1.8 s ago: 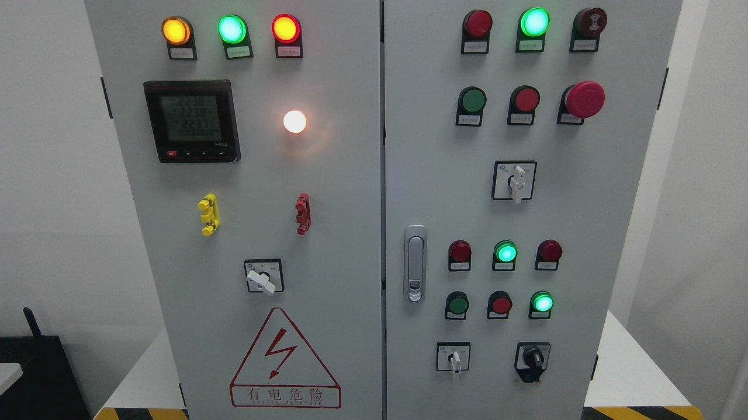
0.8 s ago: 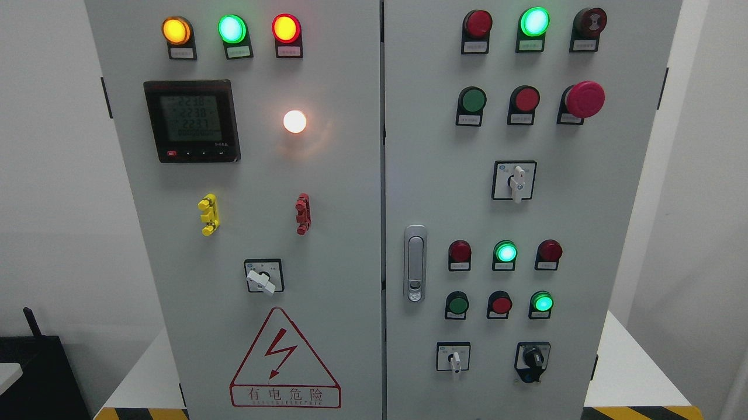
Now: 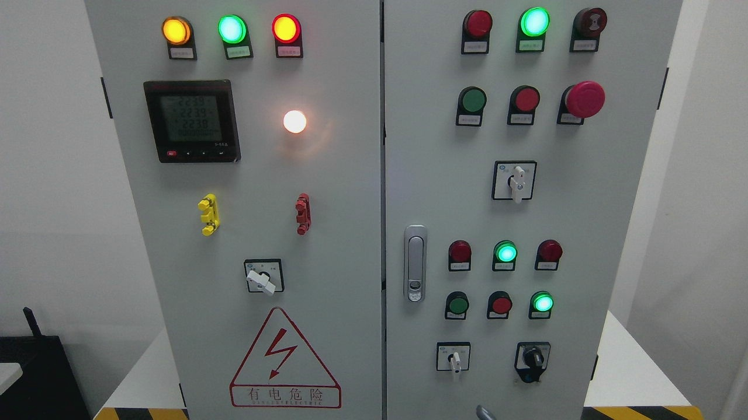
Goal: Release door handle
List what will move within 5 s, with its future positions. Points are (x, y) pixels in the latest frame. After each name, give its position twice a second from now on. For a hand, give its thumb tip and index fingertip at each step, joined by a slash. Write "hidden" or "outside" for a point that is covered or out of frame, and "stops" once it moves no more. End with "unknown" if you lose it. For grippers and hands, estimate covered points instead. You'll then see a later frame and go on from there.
robot hand: (450, 419)/(479, 408) (432, 419)/(466, 380) (415, 418)/(453, 351) (392, 399)/(423, 329) (387, 379)/(415, 311) (387, 368)/(415, 301) (388, 363)/(415, 297) stops

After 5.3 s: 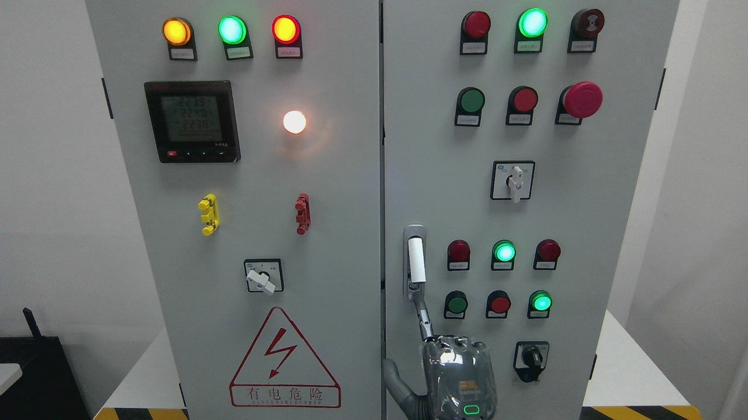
robot hand: (387, 360)/(415, 292) (389, 359)/(416, 292) (390, 363)/(417, 297) (391, 369)/(417, 311) (398, 356)/(422, 332) (401, 329)/(431, 336) (405, 320)/(439, 333) (407, 310)/(442, 328) (409, 299)/(445, 322) (406, 292)/(444, 317) (403, 287)/(442, 312)

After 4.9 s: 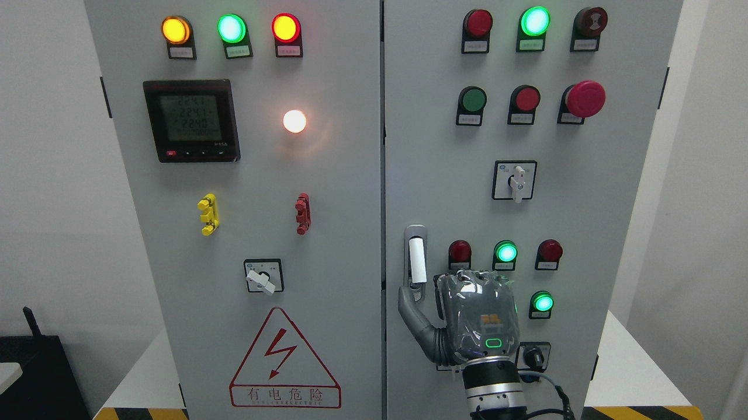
robot hand: (403, 288)/(442, 313) (401, 284)/(441, 308) (401, 282)/(441, 307) (403, 281)/(442, 306) (405, 281)/(443, 306) (406, 280)/(446, 306) (408, 279)/(449, 306) (409, 278)/(451, 305) (411, 278)/(453, 305) stops

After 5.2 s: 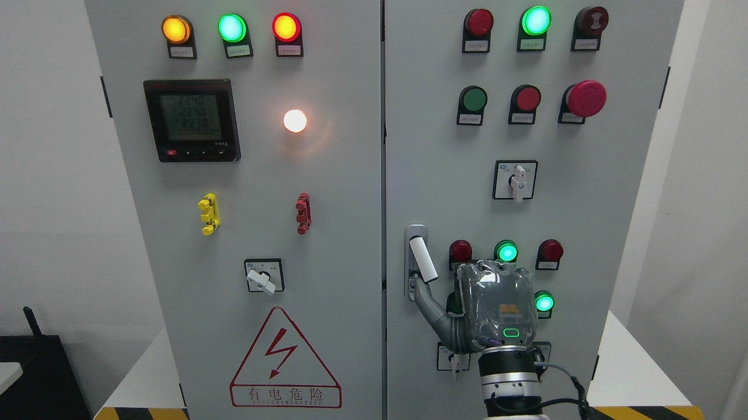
robot hand: (417, 276)/(459, 303) (424, 276)/(464, 301) (428, 275)/(467, 299) (430, 275)/(470, 298) (434, 274)/(472, 297) (437, 273)/(474, 295) (440, 272)/(477, 293) (442, 270)/(478, 290) (443, 267)/(480, 288) stops

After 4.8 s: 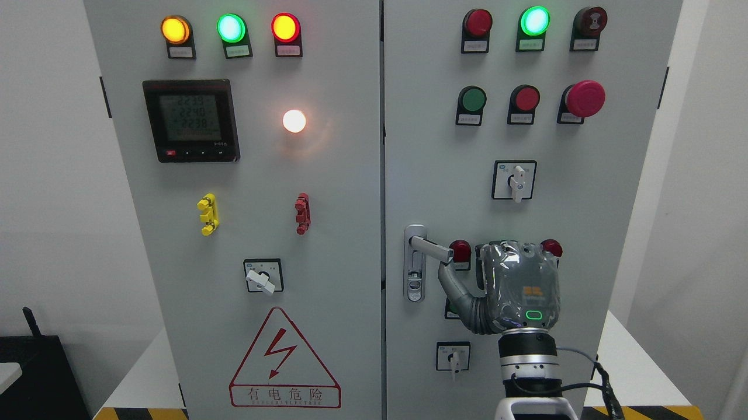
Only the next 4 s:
robot hand: (444, 264)/(480, 285) (444, 262)/(480, 284) (444, 262)/(480, 284) (443, 264)/(479, 290) (441, 272)/(477, 300) (438, 290)/(476, 317) (434, 312)/(470, 328) (453, 336)/(474, 315) (478, 356)/(489, 296)

